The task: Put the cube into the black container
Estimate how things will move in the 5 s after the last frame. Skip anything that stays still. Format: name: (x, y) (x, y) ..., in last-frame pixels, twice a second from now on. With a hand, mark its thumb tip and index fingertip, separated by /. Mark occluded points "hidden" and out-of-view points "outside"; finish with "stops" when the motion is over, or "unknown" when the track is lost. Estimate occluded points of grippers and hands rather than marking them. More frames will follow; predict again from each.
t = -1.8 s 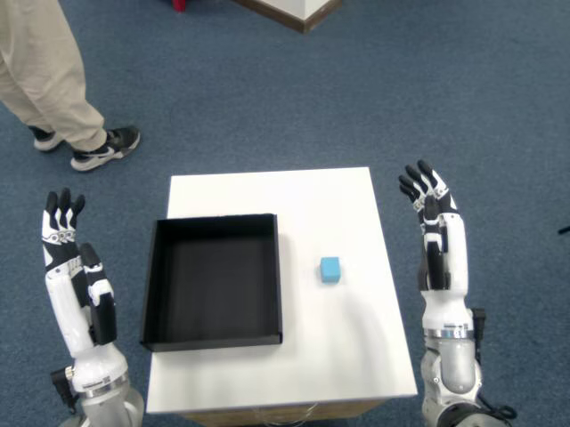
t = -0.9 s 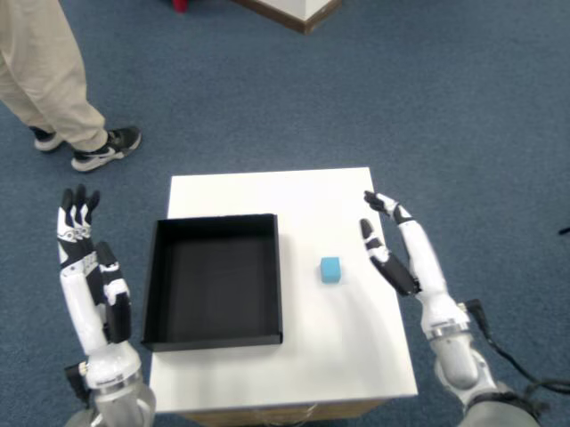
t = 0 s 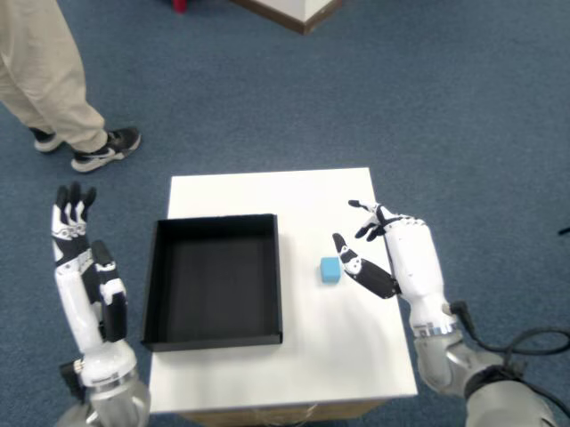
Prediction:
left robot hand: (98, 243)/(62, 188) (98, 243)/(61, 185) (99, 242)/(61, 181) (105, 238)/(68, 177) (109, 239)/(71, 175) (113, 245)/(71, 175) (111, 255)/(63, 177) (107, 266)/(56, 179) (108, 273)/(56, 181) (114, 276)/(61, 180) (118, 277)/(62, 178)
right robot hand: (336, 235)/(349, 202) (336, 252)/(351, 219) (333, 266)/(351, 234) (321, 274)/(341, 240) (316, 282)/(336, 247) (316, 283)/(335, 247) (315, 279)/(334, 241) (317, 279)/(335, 240) (320, 284)/(337, 245) (321, 291)/(339, 254) (322, 293)/(339, 255)

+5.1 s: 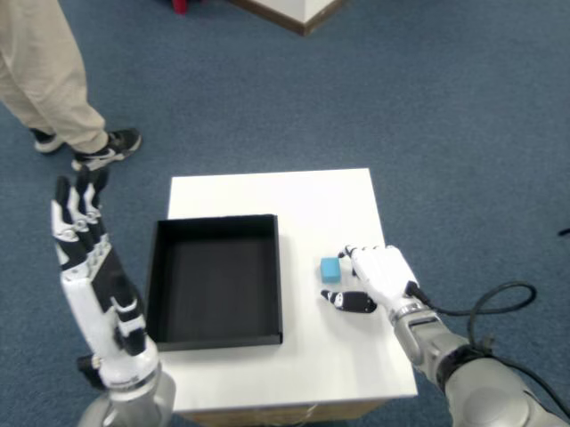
blue cube: (330, 270) (330, 270) (330, 270) (330, 270) (330, 270) (336, 276) (340, 279) stops
left robot hand: (119, 278)/(62, 178) (129, 277)/(75, 179) (126, 277)/(72, 177) (122, 276)/(68, 178) (126, 282)/(69, 178) (124, 281)/(68, 180) (123, 281)/(66, 181) (119, 280)/(61, 180) (115, 275)/(56, 176) stops
right robot hand: (322, 293)/(339, 255) (321, 291)/(338, 255) (316, 290)/(334, 254) (313, 292)/(329, 255) (314, 293)/(329, 256) (322, 290)/(330, 261) (325, 289)/(331, 263) (324, 290)/(333, 262) (325, 291)/(338, 259) (327, 291)/(343, 257) (335, 291)/(351, 257)

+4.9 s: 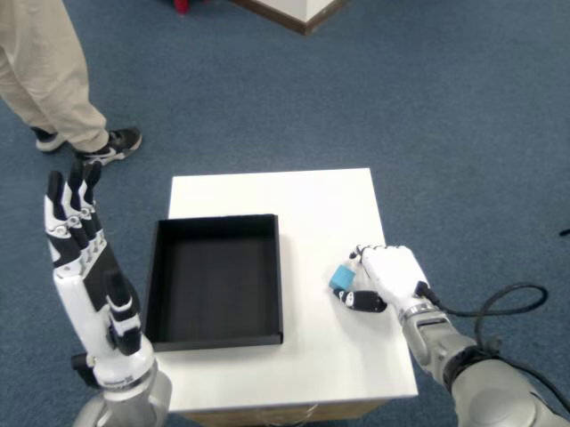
left robot hand: (113, 273)/(55, 173) (109, 280)/(48, 176) (114, 281)/(53, 176) (123, 277)/(65, 174) (129, 276)/(75, 175) (129, 276)/(74, 175) (125, 274)/(68, 171) (120, 271)/(63, 168) (121, 268)/(65, 168) (122, 270)/(65, 167) (120, 275)/(62, 171)
right robot hand: (335, 291)/(351, 257) (335, 291)/(352, 258) (336, 292)/(354, 263) (341, 293)/(356, 270) (345, 294)/(356, 271) (336, 295)/(348, 265) (324, 296)/(338, 261) (318, 294)/(332, 258) (321, 294)/(334, 258) (325, 295)/(338, 260) (329, 295)/(341, 265)

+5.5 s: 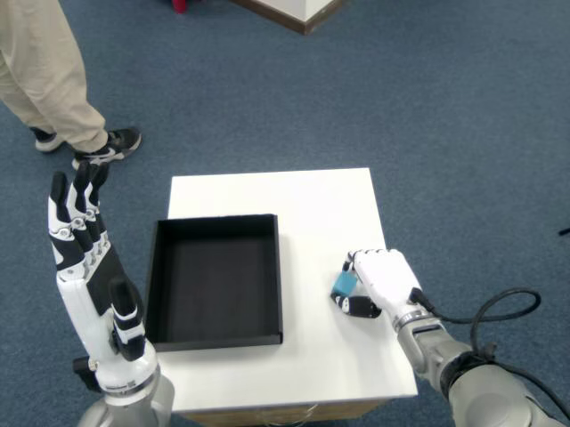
blue cube: (345, 284) (347, 282) (347, 282) (344, 278) (328, 265) (306, 244) (283, 224) (266, 229) (252, 231) (240, 230) (237, 234)
left robot hand: (118, 281)/(59, 174) (120, 282)/(61, 177) (120, 281)/(61, 176) (116, 281)/(58, 176) (110, 275)/(51, 171) (102, 265)/(42, 161) (94, 255)/(33, 152) (96, 250)/(39, 150) (101, 254)/(45, 154) (105, 257)/(51, 157) (113, 260)/(60, 160)
right robot hand: (332, 294)/(345, 270) (336, 292)/(347, 268) (335, 292)/(348, 268) (331, 288)/(345, 264) (316, 275)/(330, 249) (293, 256)/(306, 227) (270, 237)/(282, 206) (254, 242)/(265, 207) (238, 245)/(249, 210) (227, 245)/(236, 209) (225, 249)/(235, 213)

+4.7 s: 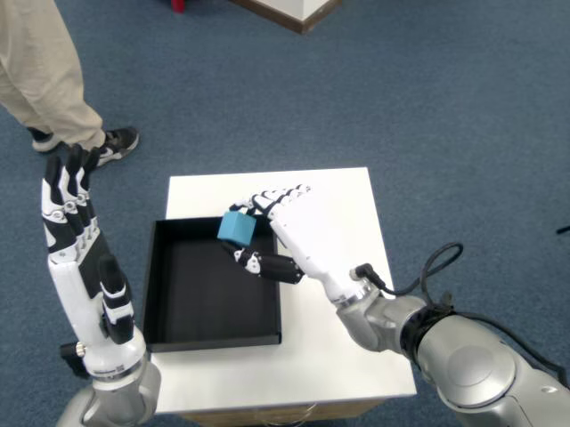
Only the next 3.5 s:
blue cube: (237, 229) (237, 238) (229, 255) (221, 272) (191, 258) (176, 249) stops
left robot hand: (107, 257)/(53, 158) (118, 262)/(64, 161) (126, 263)/(71, 161) (134, 265)/(77, 161) (135, 264)/(77, 162) (124, 269)/(67, 165) (107, 265)/(52, 163) (97, 243)/(47, 160)
right robot hand: (224, 244)/(232, 208) (225, 252)/(236, 217) (219, 263)/(227, 224) (212, 274)/(217, 230) (210, 278)/(216, 230) (222, 268)/(229, 218) (257, 235)/(262, 189) (344, 199)/(335, 167)

